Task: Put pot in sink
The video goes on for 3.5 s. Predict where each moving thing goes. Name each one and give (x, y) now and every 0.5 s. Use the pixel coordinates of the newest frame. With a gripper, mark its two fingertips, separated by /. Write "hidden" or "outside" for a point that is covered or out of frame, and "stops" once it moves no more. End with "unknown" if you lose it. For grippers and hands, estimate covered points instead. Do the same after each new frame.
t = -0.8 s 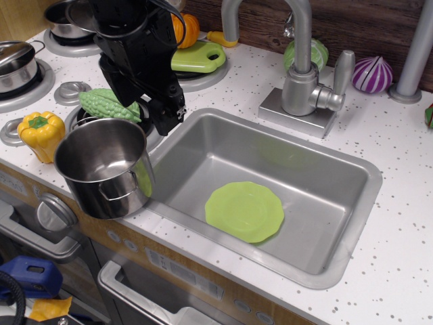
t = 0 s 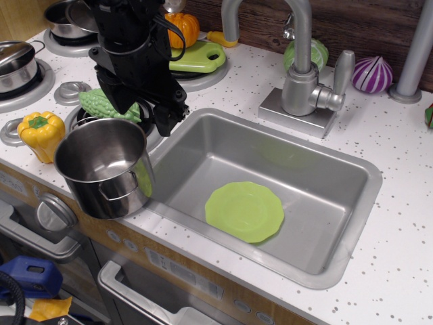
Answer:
stainless steel pot: (106, 168) (106, 168) (106, 168) (101, 169) (100, 155) (127, 147) (169, 158) (211, 169)
black robot gripper: (122, 113)/(164, 135) (114, 128)/(160, 145) (116, 153)/(163, 166) (123, 168)/(154, 178) (132, 164)/(145, 172) (160, 156)/(171, 163) (200, 159)/(211, 165) (241, 163)/(251, 166)

